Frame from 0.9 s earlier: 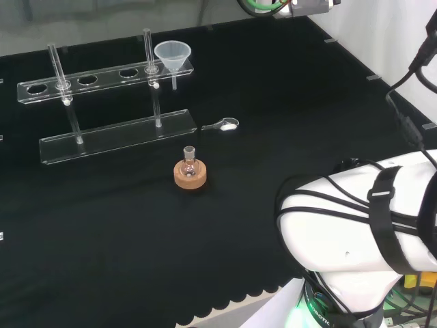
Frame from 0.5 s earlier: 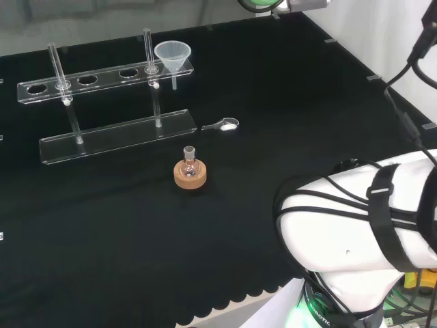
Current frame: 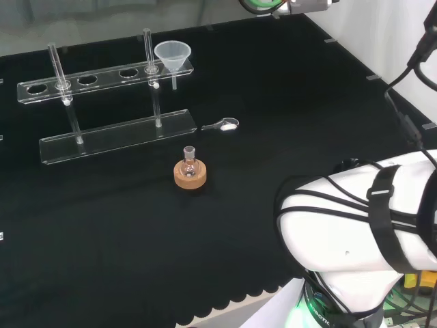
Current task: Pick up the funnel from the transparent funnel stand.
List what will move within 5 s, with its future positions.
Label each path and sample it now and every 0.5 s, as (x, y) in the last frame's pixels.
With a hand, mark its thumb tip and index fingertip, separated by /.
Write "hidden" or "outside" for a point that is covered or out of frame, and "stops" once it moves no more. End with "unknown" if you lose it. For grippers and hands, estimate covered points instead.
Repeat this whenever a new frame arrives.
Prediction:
robot hand: outside outside outside (198, 8)/(224, 4) (184, 16)/(210, 8) (173, 31)/(196, 17) (166, 46)/(186, 26) (160, 57)/(178, 33) (157, 65)/(172, 38) (161, 69)/(171, 41) (166, 71)/(170, 43)

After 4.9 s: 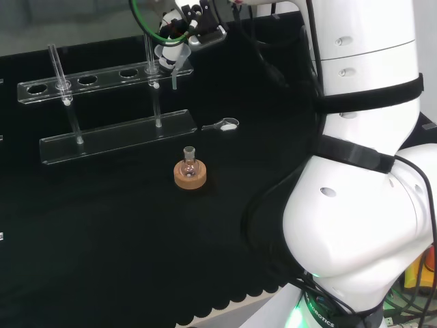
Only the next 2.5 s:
translucent plastic funnel: (173, 59) (173, 59) (175, 58) (174, 38) (172, 23) (171, 15)
robot hand: (165, 70)/(170, 42) (170, 71)/(170, 43) (175, 73)/(172, 44) (175, 58)/(171, 28) (173, 44)/(168, 14) (171, 37)/(167, 7)

